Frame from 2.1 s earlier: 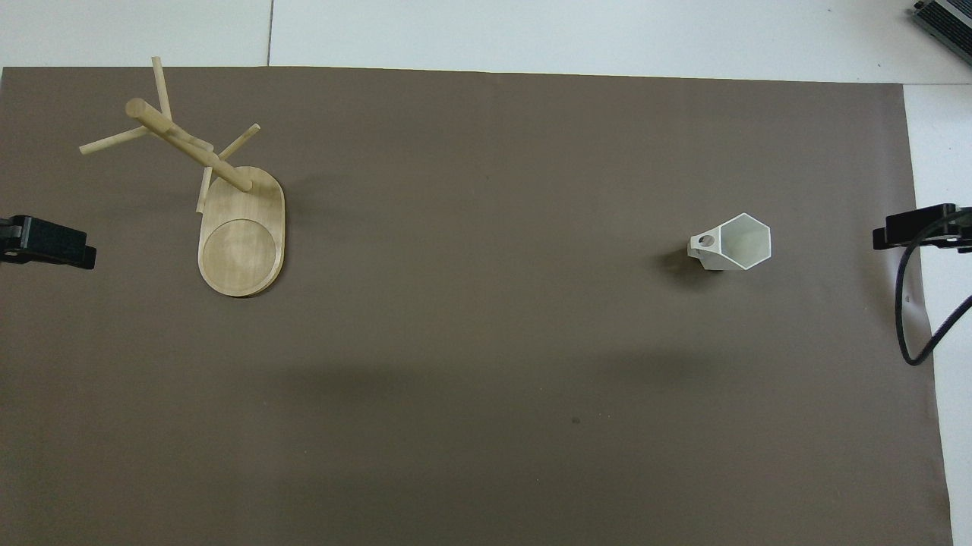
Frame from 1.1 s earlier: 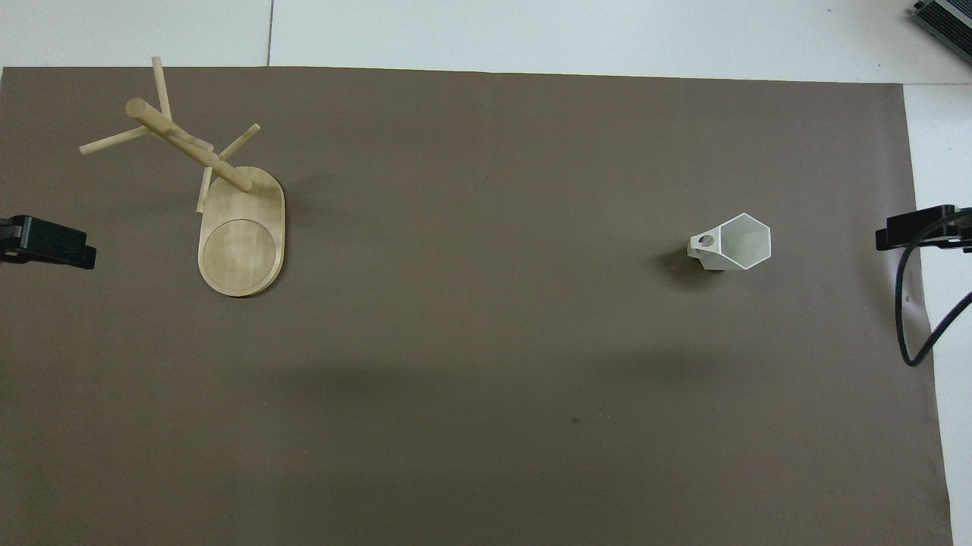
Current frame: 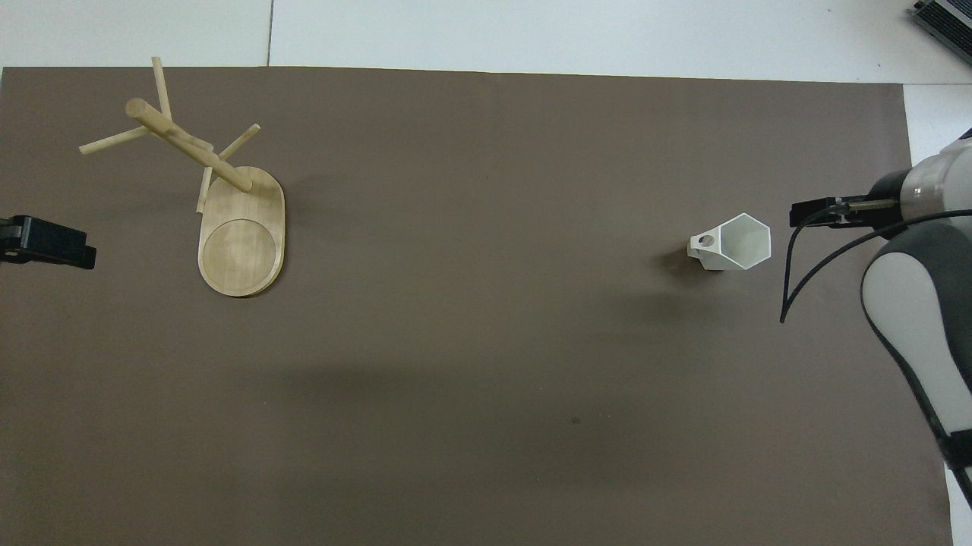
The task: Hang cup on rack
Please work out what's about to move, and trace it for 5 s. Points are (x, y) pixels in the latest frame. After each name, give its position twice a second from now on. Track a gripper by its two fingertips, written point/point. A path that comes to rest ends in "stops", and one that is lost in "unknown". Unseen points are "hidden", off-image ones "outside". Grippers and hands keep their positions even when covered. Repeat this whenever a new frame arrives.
white hexagonal cup: (734, 243) (734, 243) (734, 243) (734, 243) (733, 241) (728, 236) (721, 230) (703, 234) (646, 226) (551, 198) (454, 176)
robot's left gripper: (82, 256)/outside (82, 256)/outside (82, 256)/outside (82, 256)/outside (82, 256)/outside (84, 256)/outside (83, 256)/outside (85, 256)/outside (84, 255)/outside (85, 252)/outside (119, 231)/(42, 276)
robot's right gripper: (858, 216)/(791, 217) (818, 210)/(758, 211) (792, 215)/(735, 217) (786, 214)/(730, 217) (778, 214)/(733, 216) (762, 215)/(744, 216) (748, 216)/(745, 216) (739, 220)/(737, 220) (677, 208)/(675, 208) (589, 178)/(588, 179) (469, 135)/(468, 136)

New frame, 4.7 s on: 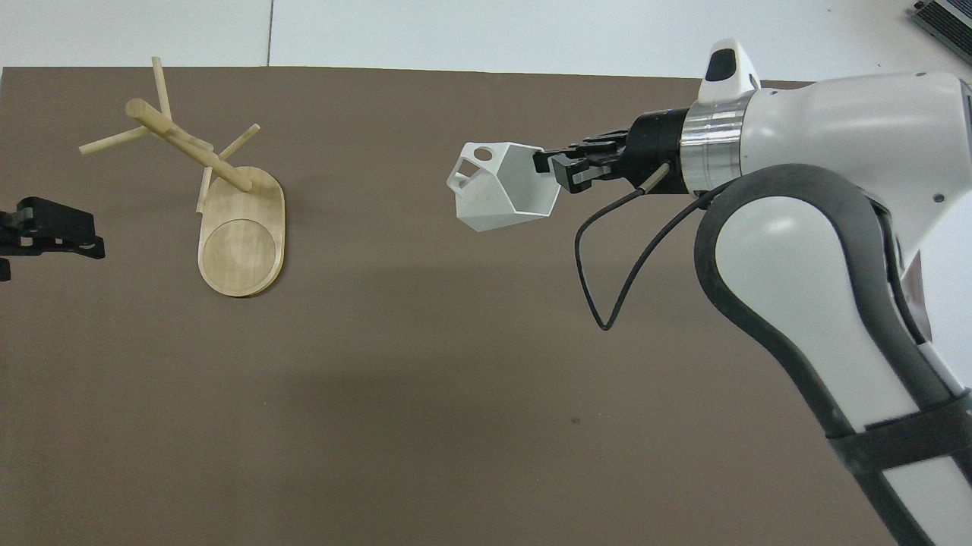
white hexagonal cup: (504, 185) (421, 169) (379, 180) (349, 190) (347, 195) (346, 200) (348, 201) (349, 202) (350, 203) (349, 202) (344, 195)
robot's left gripper: (91, 247)/(1, 267) (140, 213)/(78, 275) (211, 186)/(183, 268) (245, 179)/(235, 265) (257, 172)/(258, 258) (267, 153)/(280, 237) (297, 169)/(309, 250) (316, 182)/(327, 263) (323, 193)/(333, 258) stops
robot's right gripper: (537, 159)/(535, 160) (457, 139)/(455, 140) (399, 158)/(397, 160) (394, 160)/(392, 162) (389, 165)/(388, 166) (389, 170)/(387, 171) (391, 170)/(390, 171) (392, 170)/(390, 172) (393, 172)/(391, 173) (393, 172)/(391, 173) (415, 161)/(380, 186)

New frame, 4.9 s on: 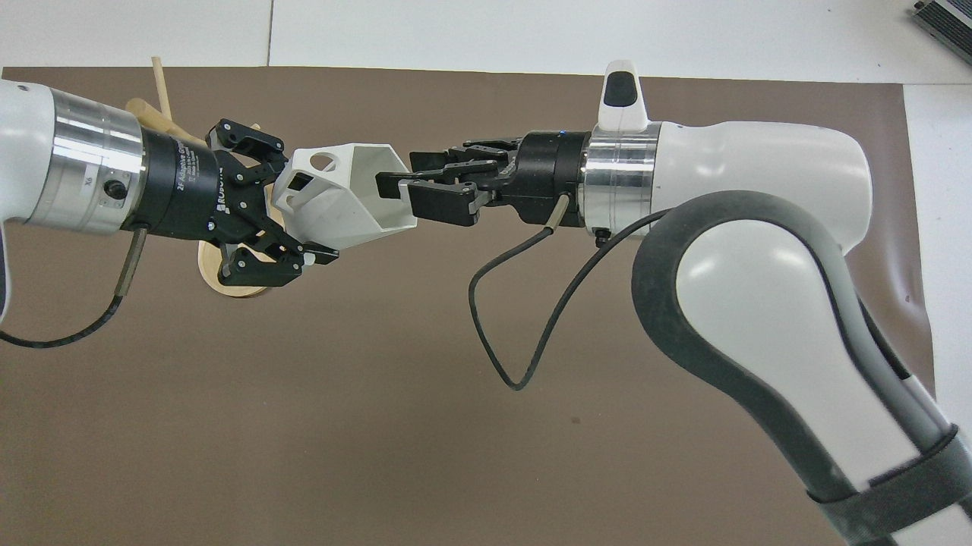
white hexagonal cup: (345, 196) (342, 193) (322, 179) (279, 171) (252, 169) (248, 168) (248, 161) (242, 153) (227, 143) (218, 140) (209, 142)
robot's left gripper: (319, 190)/(329, 251) (317, 189)/(327, 250) (293, 182)/(314, 235) (259, 187)/(294, 226) (224, 190)/(265, 217) (227, 198)/(268, 220) (228, 188)/(270, 205) (226, 182)/(269, 195) (216, 173)/(258, 180) (207, 169)/(249, 172) (196, 171)/(237, 171)
robot's right gripper: (410, 163)/(380, 183) (452, 153)/(404, 190) (583, 107)/(535, 141) (711, 123)/(657, 154) (771, 182)/(710, 196) (836, 207)/(770, 213) (906, 234)/(835, 232) (949, 249)/(874, 241) (959, 250)/(883, 242) stops

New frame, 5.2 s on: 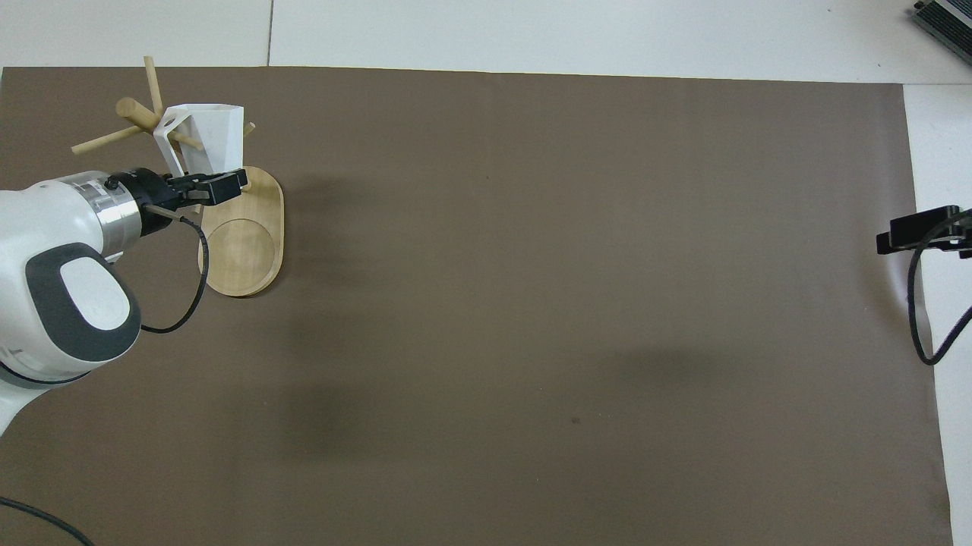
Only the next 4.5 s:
white hexagonal cup: (204, 143) (214, 146) (218, 146) (220, 154) stops
robot's left gripper: (197, 173)/(238, 173) (193, 176)/(244, 177) (203, 180)/(256, 196) (184, 179)/(231, 224) (179, 191)/(182, 265) (172, 224)/(113, 273) (139, 284)/(59, 295) (105, 274)/(18, 280) (91, 259)/outside (97, 269)/(6, 273)

